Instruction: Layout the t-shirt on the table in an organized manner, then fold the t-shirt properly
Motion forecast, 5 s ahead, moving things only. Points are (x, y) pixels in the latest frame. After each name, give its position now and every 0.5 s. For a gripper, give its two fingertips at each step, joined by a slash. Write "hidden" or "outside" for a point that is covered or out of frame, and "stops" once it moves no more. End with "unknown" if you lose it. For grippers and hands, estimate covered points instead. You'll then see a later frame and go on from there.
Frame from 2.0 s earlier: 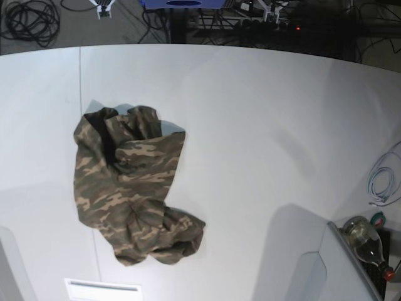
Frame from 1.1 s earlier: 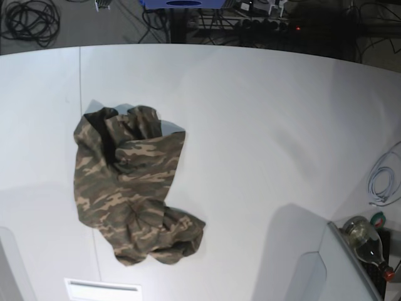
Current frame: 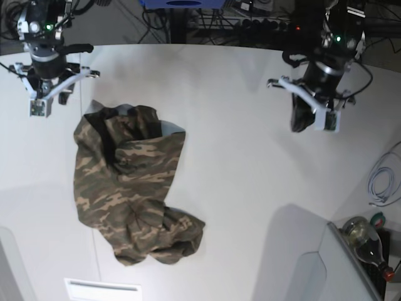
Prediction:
camouflage t-shirt: (133, 187) (133, 187) (133, 187) (133, 187) (133, 187) (133, 186) (149, 148) (149, 148) (148, 149) (146, 151) (185, 162)
robot's left gripper: (291, 131)/(287, 130) (205, 165)/(192, 161) (209, 155)/(197, 151) (306, 131)/(306, 131) (362, 113)/(362, 113) (359, 117)/(359, 117) (312, 138)/(312, 138) (277, 146)/(257, 143) (217, 140)/(183, 134) (177, 138)/(170, 136) (234, 180)/(233, 180)
robot's right gripper: (67, 108)/(54, 106) (94, 144)/(69, 143) (88, 137)/(65, 134) (158, 145)/(131, 154) (179, 150)/(152, 160) (160, 147)/(159, 147) (186, 95)/(186, 96) (169, 128)/(138, 140) (103, 140)/(72, 143) (105, 133)/(74, 137) (108, 121)/(78, 125)

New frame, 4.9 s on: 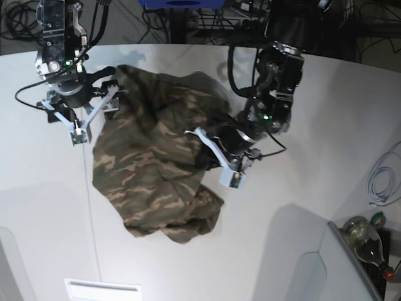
camouflage t-shirt: (160, 154) (288, 196) (267, 229) (160, 255) (61, 233) (76, 213) (117, 197) (142, 187) (142, 186) (166, 183) (191, 160)
robot's left gripper: (205, 166)/(203, 166) (314, 219)/(312, 218) (292, 278)/(290, 277) outside outside (208, 224)/(207, 223) (293, 194)/(255, 181) (332, 111)/(315, 114) (215, 167)/(215, 167) (185, 189)/(185, 189) (204, 233)/(204, 233)
robot's right gripper: (108, 123)/(78, 127) (122, 134)/(91, 141) (162, 162)/(133, 177) (129, 135)/(99, 142) (119, 123)/(90, 125) (146, 110)/(116, 115) (115, 122)/(84, 123) (44, 173)/(19, 167) (27, 157)/(26, 157) (84, 118)/(83, 118) (147, 138)/(145, 138)

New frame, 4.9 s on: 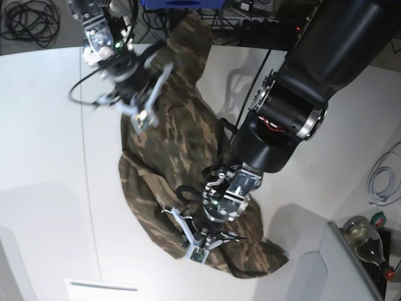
camouflage t-shirt: (191, 160) (191, 160) (191, 160) (193, 166) (195, 173) (198, 190) (179, 211) (139, 203) (112, 186) stops
robot's left gripper: (191, 243)/(191, 243) (313, 141)/(313, 141) (344, 107)/(343, 107) (275, 98)/(274, 98) (209, 58)/(208, 57) (149, 108)/(149, 108) (250, 157)/(250, 157) (243, 168)/(243, 168) (298, 127)/(298, 127) (319, 111)/(319, 111) (320, 110)/(320, 110)
robot's right gripper: (155, 119)/(153, 119) (149, 160)/(126, 171) (151, 170)/(146, 173) (203, 202)/(201, 203) (216, 237)/(214, 238) (232, 223)/(230, 224) (94, 271)/(92, 271) (10, 167)/(8, 167) (31, 146)/(13, 142) (95, 186)/(76, 190) (99, 179)/(99, 179)

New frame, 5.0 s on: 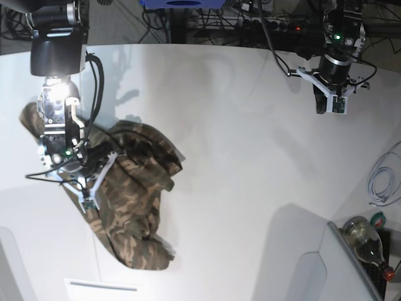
camouflage t-shirt: (112, 186) (107, 179) (107, 180) (108, 182) (109, 182) (109, 182) (112, 183) (142, 171) (160, 163) (113, 219) (113, 287)
robot's left gripper: (320, 110)/(320, 110) (260, 109)/(260, 109) (138, 93)/(138, 93) (173, 126)/(144, 99) (156, 128)/(123, 109) (133, 136)/(101, 121) (138, 149)/(137, 148) (214, 207)/(212, 205) (230, 159)/(229, 157) (189, 285)/(189, 283) outside
robot's right gripper: (99, 179)/(99, 179) (66, 149)/(65, 149) (69, 167)/(68, 167) (68, 172)/(67, 173) (71, 184)/(70, 184) (80, 183)/(79, 184) (79, 190)/(78, 190) (82, 186)/(82, 186) (102, 171)/(101, 171) (43, 298)/(43, 298) (17, 298)/(16, 298)

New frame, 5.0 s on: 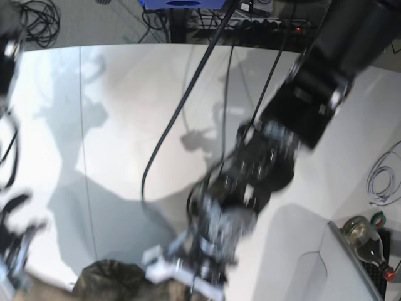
camouflage t-shirt: (113, 287) (140, 229) (162, 182) (162, 182) (162, 184) (168, 180) (170, 178) (170, 178) (173, 176) (175, 164) (175, 157)
robot's left gripper: outside (216, 113)/(216, 111) (226, 134)/(219, 110) (259, 160)/(259, 160) (266, 162)/(266, 162) (290, 153)/(290, 153) (280, 161)/(252, 162) (267, 159)/(244, 162) (287, 160)/(286, 161) (315, 94)/(314, 95) (318, 99)/(317, 100)
robot's right gripper: (17, 298)/(16, 298) (76, 132)/(75, 132) (50, 129)/(26, 130) (40, 184)/(39, 184) (75, 180)/(75, 180) (60, 164)/(60, 164) (64, 173)/(64, 173) (67, 163)/(67, 163) (79, 164)/(79, 164) (57, 156)/(57, 156) (73, 103)/(52, 93)

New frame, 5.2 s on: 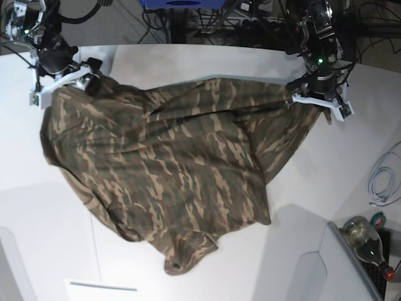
camouflage t-shirt: (175, 157) (175, 152) (137, 222) (81, 282) (157, 229) (160, 203) (160, 199) (161, 198) stops
robot's left gripper: (321, 106)/(320, 107) (329, 106)/(328, 106) (268, 271)/(267, 271) outside (273, 206)/(272, 206) (285, 148)/(284, 148) (289, 138)/(277, 138) (326, 148)/(322, 149) (274, 154)/(274, 154) (325, 116)/(325, 116) (309, 137)/(309, 137)
robot's right gripper: (90, 97)/(68, 88) (82, 91)/(81, 91) (12, 268)/(11, 267) outside (35, 173)/(34, 173) (51, 117)/(50, 117) (67, 111)/(53, 105) (33, 173)/(19, 168) (43, 155)/(43, 155) (40, 162)/(40, 162) (64, 122)/(63, 122)

